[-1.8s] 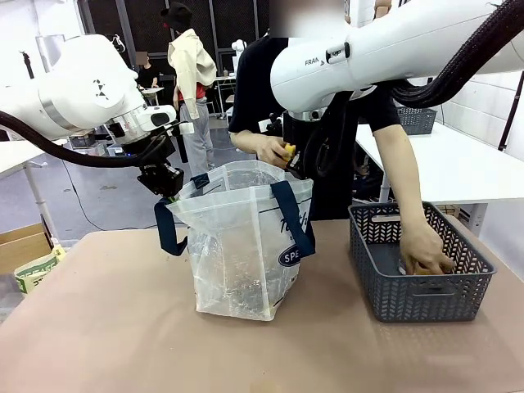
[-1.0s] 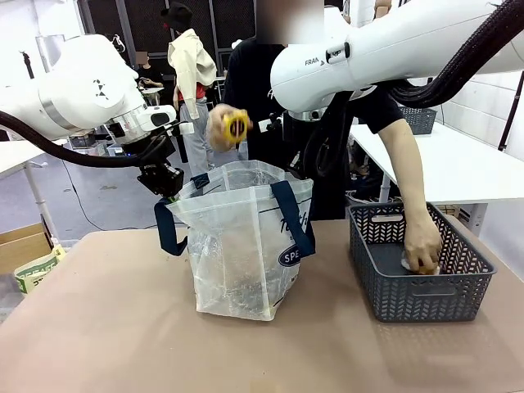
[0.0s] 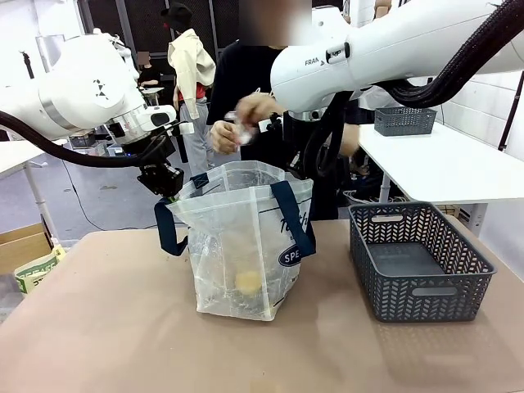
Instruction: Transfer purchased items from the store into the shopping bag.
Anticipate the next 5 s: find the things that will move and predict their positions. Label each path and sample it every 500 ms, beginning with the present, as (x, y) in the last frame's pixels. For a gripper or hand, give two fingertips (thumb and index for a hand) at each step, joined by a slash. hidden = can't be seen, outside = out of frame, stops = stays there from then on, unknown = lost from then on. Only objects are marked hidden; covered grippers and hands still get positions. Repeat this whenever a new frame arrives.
yellow tape measure: (248, 282) (245, 287) (242, 291) stops
small wrapped snack: (241, 129) (241, 200) (241, 270) (241, 270) (241, 270) (241, 270) (241, 270) (241, 270) (241, 270) (240, 271) (236, 272)
dark gray plastic basket: (420, 262) (420, 262) (420, 262) (420, 262) (420, 262) (420, 262) (420, 262) (418, 251) (411, 195) (420, 151) (437, 145)
hand on the left: (238, 133)/(237, 142) (241, 143)/(235, 152) (243, 154)/(233, 162) outside outside outside outside outside outside (375, 130)/(379, 139) (398, 135)/(401, 151)
hand on the right: (245, 124)/(239, 123) (235, 129)/(228, 136) (225, 135)/(218, 150) (312, 178)/(309, 187) (358, 217)/(360, 229) (363, 212)/(363, 223) (380, 200)/(376, 210) (381, 197)/(386, 211) (374, 162)/(379, 175) (385, 149)/(383, 159) (430, 141)/(428, 151)
robot's left gripper: (178, 209)/(178, 209) (178, 209)/(178, 209) (178, 209)/(178, 209) (178, 209)/(178, 209) (178, 209)/(178, 209) (178, 209)/(178, 209) (178, 209)/(178, 209) (178, 209)/(178, 209) (178, 209)/(178, 209) (179, 209)/(179, 209) (191, 200)/(191, 200)
robot's right gripper: (308, 189)/(307, 190) (308, 189)/(307, 190) (308, 189)/(307, 190) (308, 189)/(307, 190) (308, 189)/(307, 190) (308, 189)/(307, 190) (308, 189)/(307, 190) (308, 189)/(307, 190) (308, 189)/(307, 190) (306, 192)/(305, 192) (290, 191)/(289, 191)

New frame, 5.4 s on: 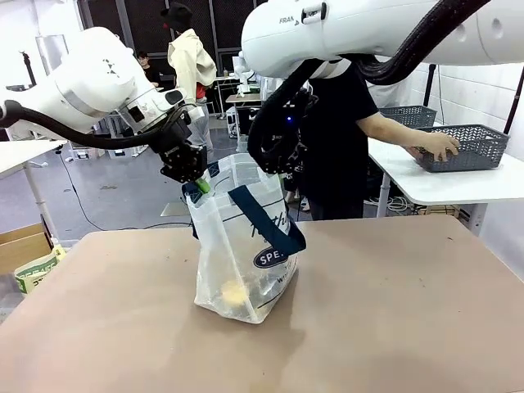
translucent shopping bag with blue handles: (244, 238) (242, 240) (242, 242) (243, 246) (244, 250) (245, 253) stops
yellow tape measure: (235, 293) (233, 293) (234, 294) (244, 297) (253, 300) (261, 302) stops
small wrapped snack: (230, 273) (227, 273) (226, 273) (234, 278) (243, 282) (250, 285) stops
dark gray plastic basket: (405, 120) (405, 120) (405, 120) (405, 120) (405, 120) (405, 120) (405, 120) (405, 120) (409, 124) (422, 132) (435, 134)
hand on the left: (419, 143)/(422, 158) (421, 146)/(425, 160) (420, 146)/(424, 160) outside outside outside outside (389, 111)/(391, 122) (393, 116)/(394, 124) (406, 124)/(405, 131) (419, 126)/(418, 134)
hand on the right: (459, 143)/(457, 154) (463, 147)/(460, 156) (463, 147)/(458, 157) (413, 175)/(414, 184) (364, 202)/(370, 210) (326, 223)/(335, 231) (328, 222)/(338, 229) (331, 220)/(340, 227) (327, 220)/(336, 227) (325, 220)/(333, 227) (322, 220)/(331, 226)
robot's left gripper: (208, 192)/(207, 192) (211, 193)/(210, 193) (215, 192)/(214, 192) (223, 195)/(223, 195) (237, 195)/(236, 195) (236, 193)/(236, 194) (237, 194)/(236, 194) (242, 183)/(235, 189) (253, 177)/(238, 192) (255, 188)/(240, 201) (256, 194)/(240, 206)
robot's right gripper: (274, 188)/(273, 188) (271, 187)/(270, 187) (270, 187)/(269, 187) (259, 185)/(258, 184) (250, 184)/(249, 184) (243, 187)/(242, 186) stops

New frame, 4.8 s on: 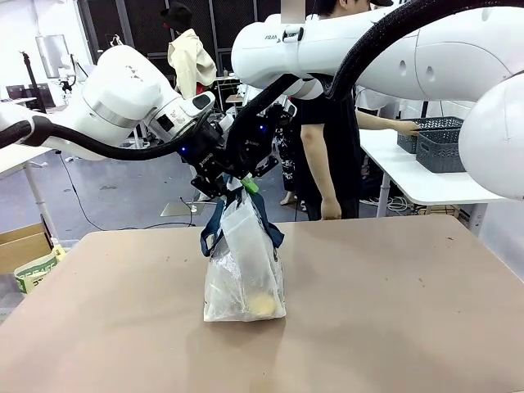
hand on the left: (418, 126)/(418, 133) (419, 126)/(418, 134) outside outside outside outside outside outside outside (301, 190)/(298, 197) (301, 190)/(298, 197)
hand on the right: (323, 220)/(332, 227) (321, 220)/(330, 226) (318, 220)/(327, 227) (321, 226)/(329, 233) (311, 221)/(320, 227) (302, 210)/(302, 218) (297, 201)/(296, 211) (297, 200)/(299, 211) (299, 202)/(301, 213) (301, 204)/(304, 216) (301, 205)/(305, 218)
robot's left gripper: (255, 193)/(239, 205) (259, 196)/(243, 208) (253, 200)/(246, 205) (249, 202)/(248, 203) (243, 201)/(242, 202) stops
robot's right gripper: (242, 190)/(241, 189) (241, 190)/(240, 190) (242, 190)/(241, 190) (242, 189)/(241, 189) (243, 188)/(242, 188) (244, 188)/(243, 187) (263, 183)/(245, 177) (300, 159)/(272, 155) (349, 149)/(336, 160) stops

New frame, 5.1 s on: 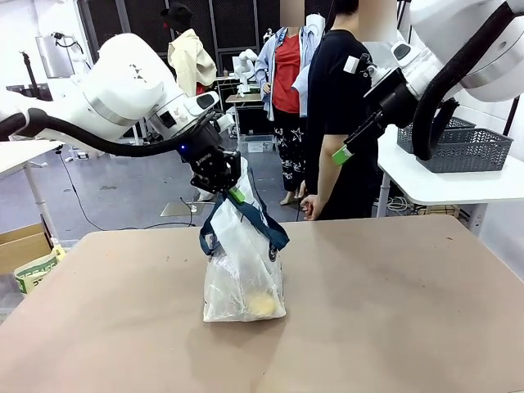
translucent shopping bag with blue handles: (244, 250) (234, 251) (232, 251) (213, 241) (183, 221) (134, 196) (84, 203) (63, 229) (67, 236) (64, 241) (62, 240)
yellow tape measure: (261, 305) (245, 304) (242, 305) (221, 296) (194, 274) (149, 254) (102, 259) (84, 281) (91, 286) (86, 291) (79, 290)
small wrapped snack: (250, 287) (232, 285) (229, 286) (208, 276) (179, 255) (128, 233) (78, 239) (59, 263) (63, 268) (58, 273) (52, 273)
robot's left gripper: (242, 202)/(241, 202) (227, 201)/(226, 201) (222, 204)/(221, 204) (221, 201)/(220, 201) (185, 169)/(184, 169) (135, 141)/(133, 141) (71, 151)/(70, 151) (53, 182)/(51, 182) (57, 189)/(56, 189) (54, 195)/(52, 196) (44, 197)/(43, 197)

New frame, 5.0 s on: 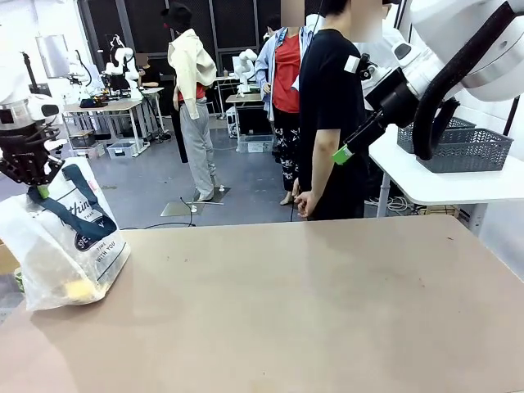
hand on the right: (295, 201)/(298, 214) (293, 198)/(297, 210) (290, 195)/(293, 207) (287, 194)/(292, 205) (291, 194)/(294, 205) (293, 195)/(297, 206) stops
robot's left gripper: (44, 197)/(43, 197) (43, 198)/(42, 197) (44, 198)/(42, 198) (52, 193)/(32, 193) (63, 181)/(23, 182) (61, 174)/(19, 175) (60, 173)/(19, 173) (62, 173)/(21, 171) (87, 158)/(65, 153) (95, 161)/(86, 156) (101, 152)/(96, 145)

